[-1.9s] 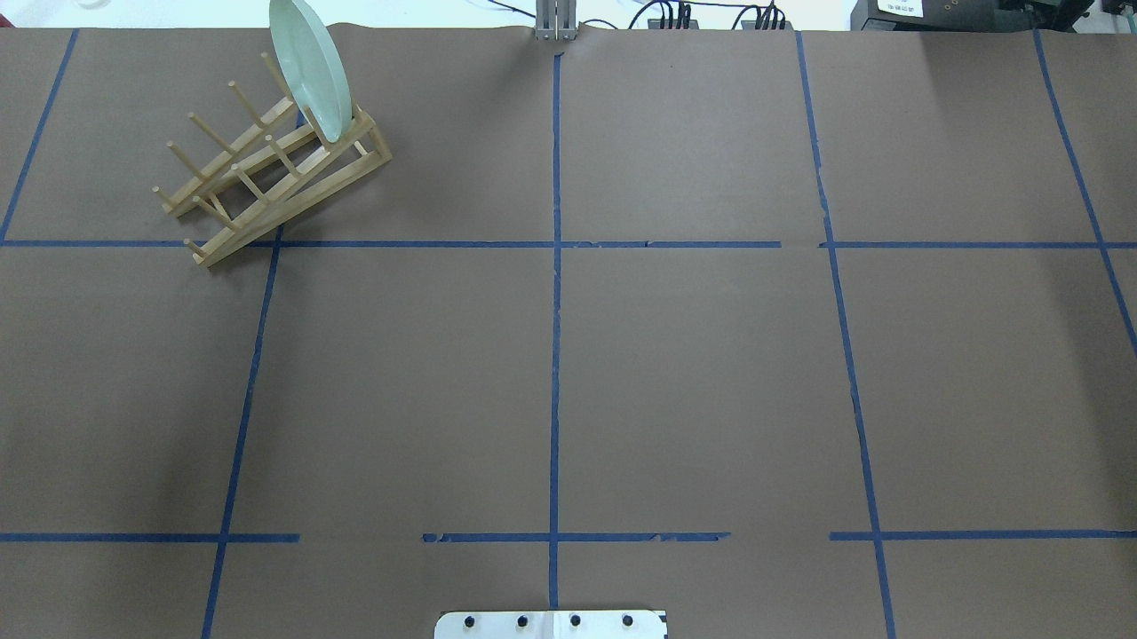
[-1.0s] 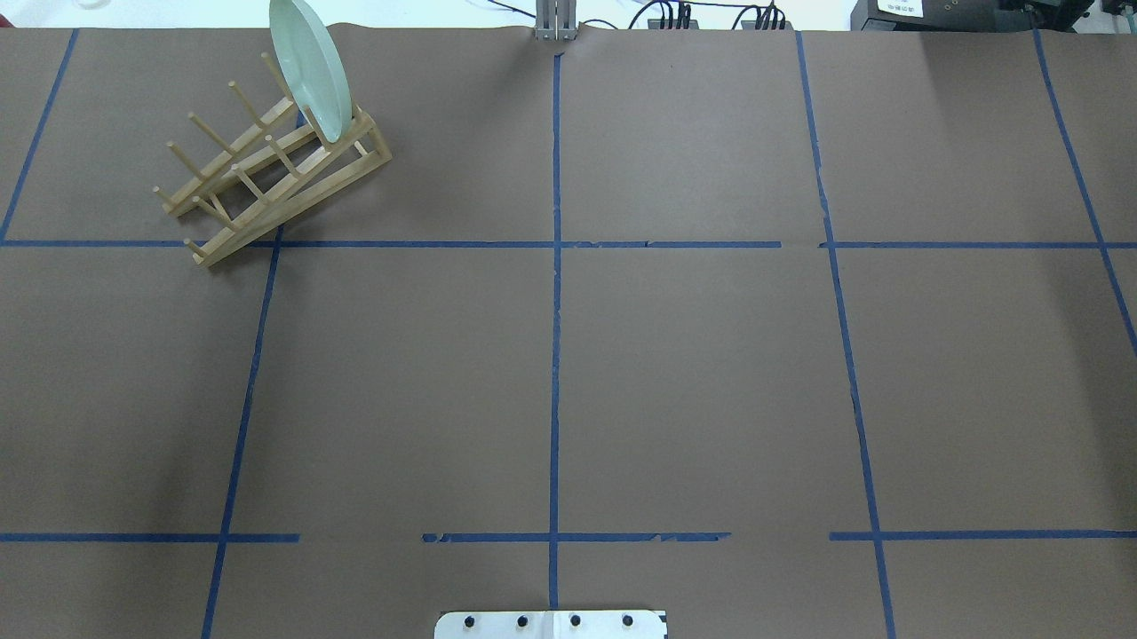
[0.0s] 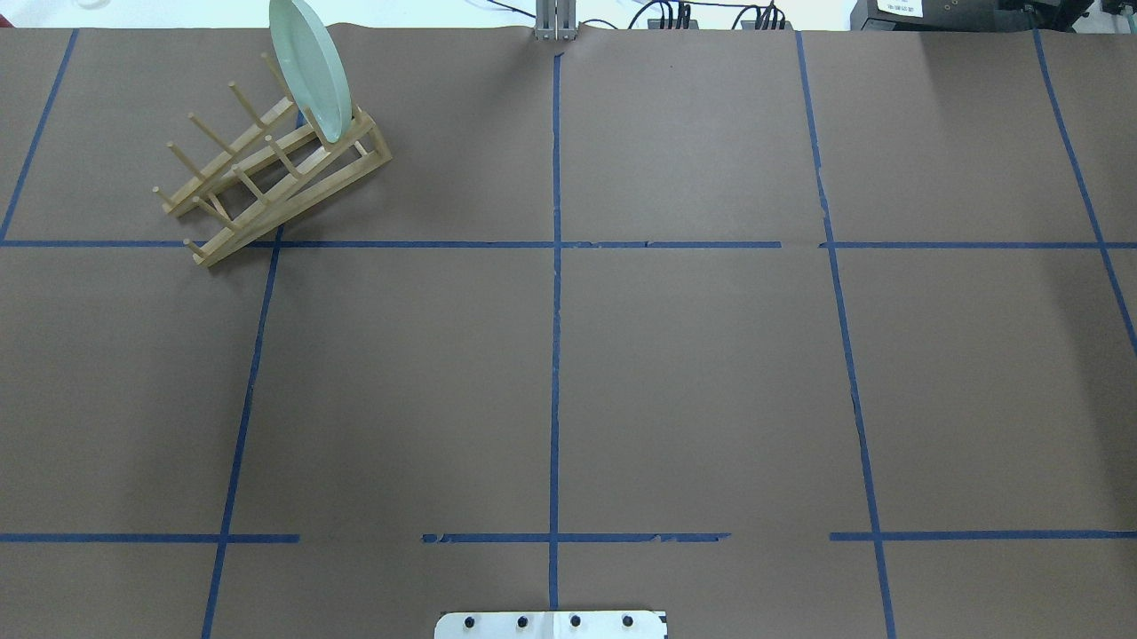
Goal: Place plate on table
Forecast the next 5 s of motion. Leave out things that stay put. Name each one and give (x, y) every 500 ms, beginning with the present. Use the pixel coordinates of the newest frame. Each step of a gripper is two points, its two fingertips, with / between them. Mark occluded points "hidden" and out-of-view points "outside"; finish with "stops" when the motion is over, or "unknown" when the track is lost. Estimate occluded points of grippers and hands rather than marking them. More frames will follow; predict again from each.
pale green plate: (311, 66) (311, 66) (311, 66) (311, 66) (311, 66) (311, 66) (317, 59) (312, 24) (363, 89) (413, 188) (418, 322)
black robot gripper: outside (128, 53)/(124, 43) (169, 45)/(166, 34) (221, 36)/(216, 25) (259, 33)/(261, 20) (294, 32)/(305, 15) (309, 19)/(325, 7) outside (364, 39)/(389, 25) (416, 135)/(433, 121) (461, 293)/(471, 287)

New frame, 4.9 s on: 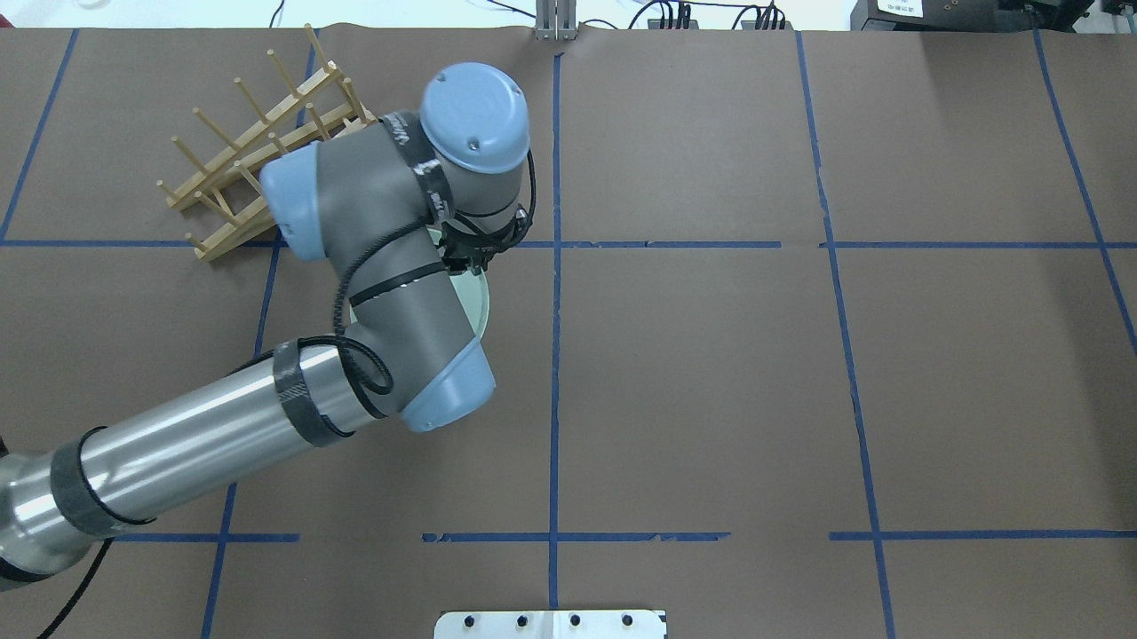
pale green plate: (423, 298) (403, 404) stops
black robot gripper: (462, 272)/(473, 263) (458, 365)/(466, 373) (458, 364)/(467, 375) outside outside outside outside outside outside outside outside

